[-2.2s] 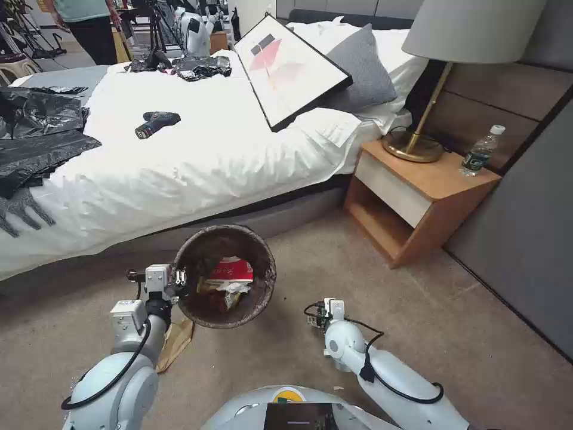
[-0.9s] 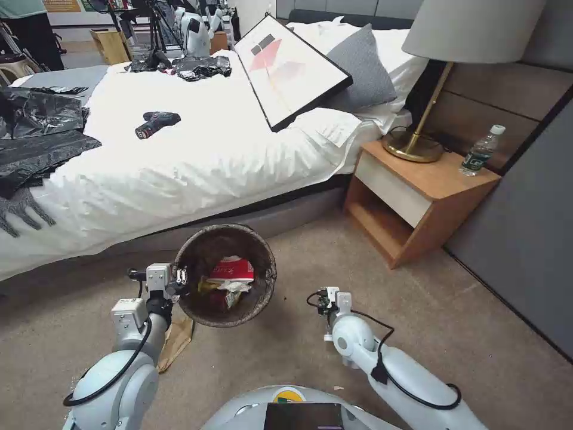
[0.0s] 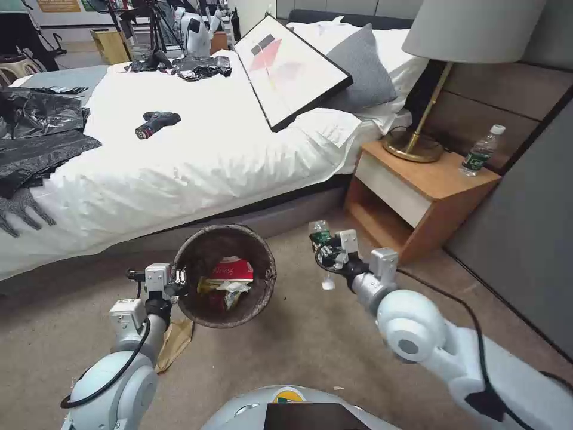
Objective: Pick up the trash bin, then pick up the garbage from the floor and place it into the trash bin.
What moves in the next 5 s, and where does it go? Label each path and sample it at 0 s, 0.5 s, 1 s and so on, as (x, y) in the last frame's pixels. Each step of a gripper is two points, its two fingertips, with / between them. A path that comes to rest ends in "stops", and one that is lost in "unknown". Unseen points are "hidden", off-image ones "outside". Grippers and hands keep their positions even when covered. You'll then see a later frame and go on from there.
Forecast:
clear plastic bottle with green label: (322, 254) (296, 237) (262, 241) (243, 253) (235, 261) (229, 270) (224, 282) stops
robot's right gripper: (322, 235)/(312, 237) (293, 219)/(284, 223) (261, 223)/(252, 229) (235, 238)/(226, 244) (230, 246)/(220, 253) (234, 242)/(210, 258) (239, 237)/(206, 260) (253, 212)/(219, 234) (303, 207)/(269, 225) (343, 218)/(307, 234) (368, 227)/(329, 238)

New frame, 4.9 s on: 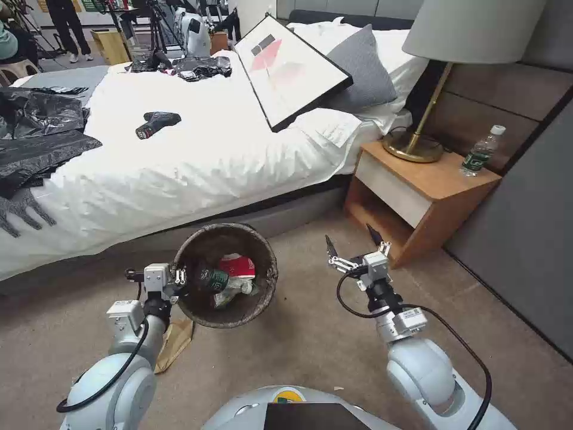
crumpled red and white paper packaging: hidden hidden hidden (281, 282) (314, 286) (352, 298) (379, 310) (387, 314) stops
brown paper bag: (173, 344) (173, 344) (178, 339) (198, 325) (233, 307) (273, 300) (296, 300) (302, 301) stops
robot's right gripper: (366, 226)/(328, 238) (376, 233)/(336, 241) (376, 231)/(336, 239) (375, 232)/(336, 239) (375, 232)/(336, 240) (373, 233)/(334, 240) (375, 231)/(337, 238) (389, 238)/(351, 243) (409, 251)/(375, 257) (404, 263)/(376, 272) (407, 276)/(384, 286)

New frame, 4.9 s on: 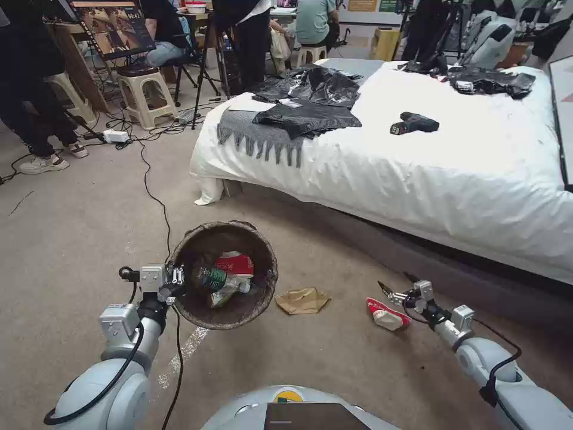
robot's right gripper: (405, 274)/(380, 283) (407, 278)/(386, 289) (402, 287)/(383, 298) (389, 296)/(371, 308) (384, 303)/(366, 315) (386, 310)/(367, 322) (386, 313)/(367, 326) (388, 316)/(370, 329) (390, 321)/(374, 331) (384, 324)/(379, 327) (384, 317)/(383, 318)

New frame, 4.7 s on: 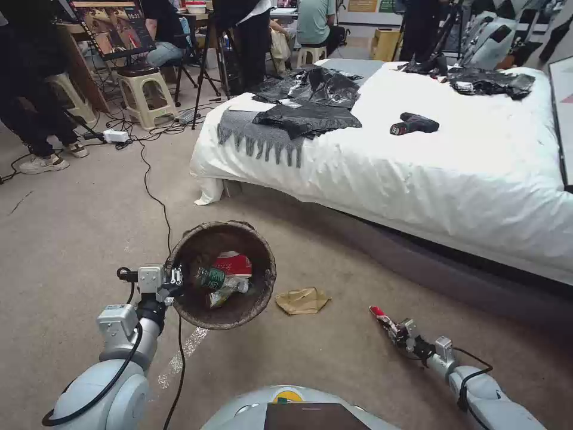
crumpled red and white paper packaging: (387, 324) (382, 295) (354, 260) (311, 239) (274, 234) (247, 235) (245, 244) (244, 252) (242, 270) (240, 291) (238, 293)
robot's left gripper: (180, 253)/(182, 253) (180, 253)/(182, 253) (182, 252)/(183, 252) (185, 255)/(186, 255) (188, 256)/(189, 256) (190, 258)/(192, 258) (192, 256)/(193, 256) stops
robot's right gripper: (384, 324)/(381, 326) (383, 303)/(382, 304) (354, 258)/(353, 259) (307, 235)/(306, 235) (269, 232)/(268, 233) (246, 240)/(246, 241) (243, 256)/(242, 257) (244, 254)/(243, 255) (241, 258)/(233, 274) (252, 244)/(232, 278) (263, 219)/(239, 254)

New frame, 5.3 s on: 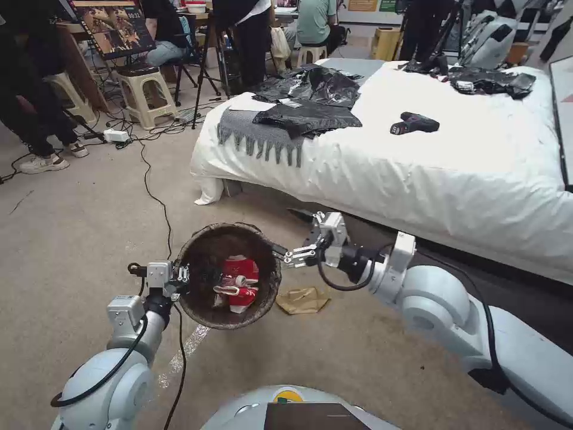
robot's right gripper: (285, 213)/(261, 244) (315, 211)/(292, 233) (329, 228)/(310, 246) (338, 244)/(321, 261) (337, 259)/(321, 275) (333, 274)/(318, 291) (328, 279)/(313, 296) (321, 275)/(306, 292) (318, 285)/(304, 303) (316, 285)/(303, 301) (308, 289)/(302, 296)

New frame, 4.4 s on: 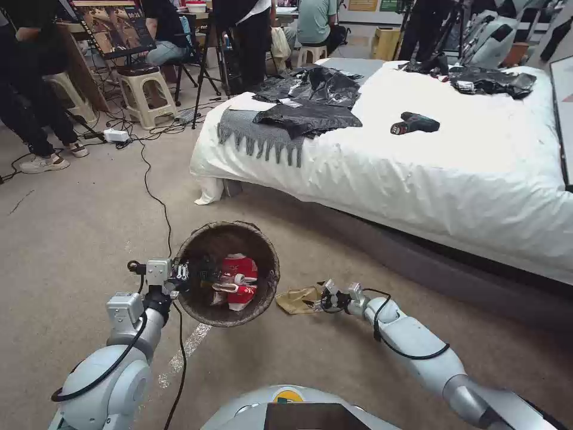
brown paper bag: (302, 301) (303, 297) (304, 292) (309, 278) (319, 247) (315, 206) (280, 211) (249, 238) (234, 251) (227, 257) (225, 261)
robot's right gripper: (317, 285)/(303, 302) (310, 289)/(302, 298) (306, 292)/(306, 292) (313, 279)/(313, 279) (327, 247)/(327, 247) (330, 207)/(330, 208) (292, 211)/(292, 211) (263, 242)/(263, 242) (248, 256)/(248, 256) (239, 258)/(238, 259) (243, 247)/(231, 266)

